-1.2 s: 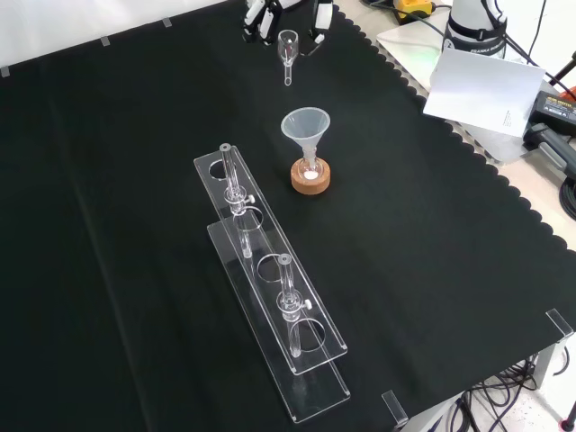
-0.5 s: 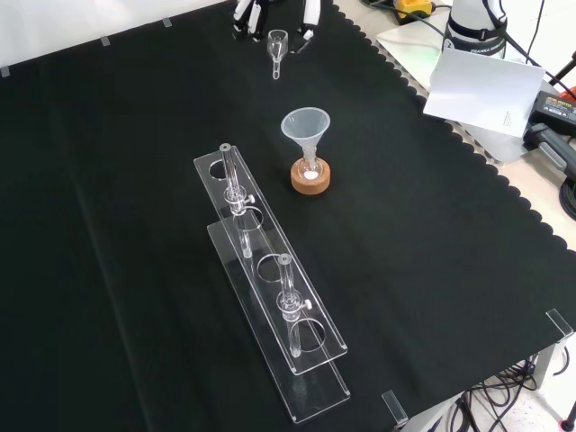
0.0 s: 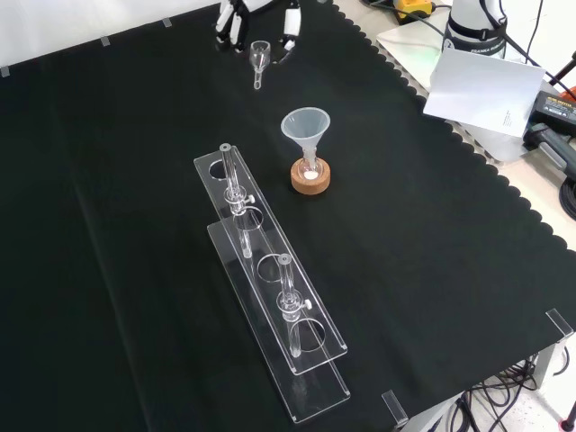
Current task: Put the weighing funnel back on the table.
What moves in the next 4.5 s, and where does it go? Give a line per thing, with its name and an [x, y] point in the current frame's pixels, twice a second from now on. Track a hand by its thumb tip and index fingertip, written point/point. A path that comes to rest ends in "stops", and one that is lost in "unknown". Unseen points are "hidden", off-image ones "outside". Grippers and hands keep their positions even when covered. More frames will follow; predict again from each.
glass weighing funnel: [259, 60] [233, 70] [213, 93] [201, 122] [201, 143] [202, 156] [204, 166] [205, 173] stops
five-fingered robot hand: [273, 61]/[245, 55] [247, 72]/[220, 66] [228, 93]/[199, 89] [215, 122]/[186, 120] [214, 142]/[186, 141] [215, 155]/[188, 155] [216, 163]/[190, 165] [217, 169]/[191, 173] [220, 171]/[194, 176] [227, 166]/[187, 178]

